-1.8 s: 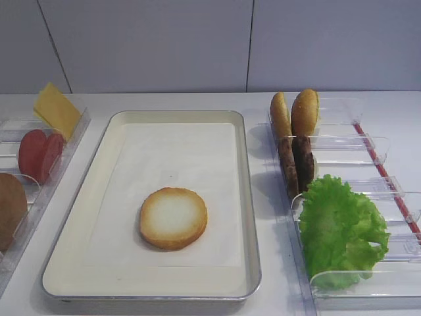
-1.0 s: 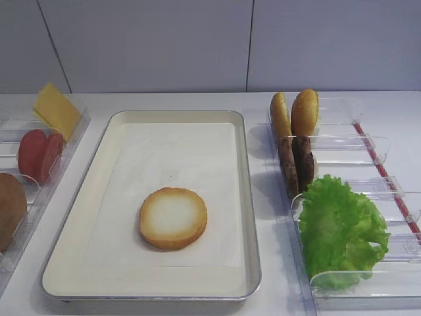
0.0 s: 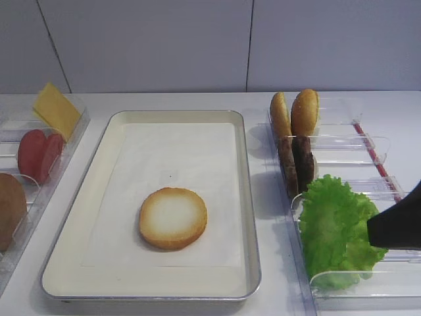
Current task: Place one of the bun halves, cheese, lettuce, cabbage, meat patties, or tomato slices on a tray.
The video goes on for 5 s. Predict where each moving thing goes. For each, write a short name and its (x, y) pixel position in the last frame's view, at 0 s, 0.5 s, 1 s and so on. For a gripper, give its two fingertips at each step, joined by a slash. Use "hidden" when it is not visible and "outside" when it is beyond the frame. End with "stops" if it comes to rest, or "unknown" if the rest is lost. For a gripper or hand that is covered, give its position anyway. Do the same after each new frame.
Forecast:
round green lettuce leaf: (327, 228) (327, 228) (327, 228) (326, 228) (321, 223) (302, 201) (212, 178) (153, 172) (147, 198) (158, 205) (165, 207)
robot's right gripper: (391, 239)/outside (348, 223)/(394, 239) (307, 219)/(353, 233) (304, 212)/(337, 223) (326, 216)/(329, 216) (322, 180)/(323, 181) (202, 162)/(203, 162) (150, 158)/(151, 158) (150, 188)/(151, 188) (173, 197)/(174, 197) (184, 195)/(185, 195)

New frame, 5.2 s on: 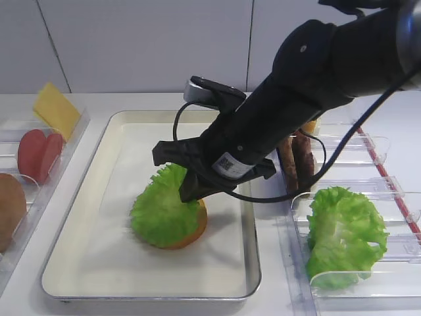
round green lettuce leaf: (166, 207) (171, 212) (173, 214) stops
robot's right gripper: (185, 196)/(186, 196) (190, 204)/(191, 204) (173, 198)/(208, 198) (190, 178)/(229, 172) (185, 130)/(228, 127) outside outside stops

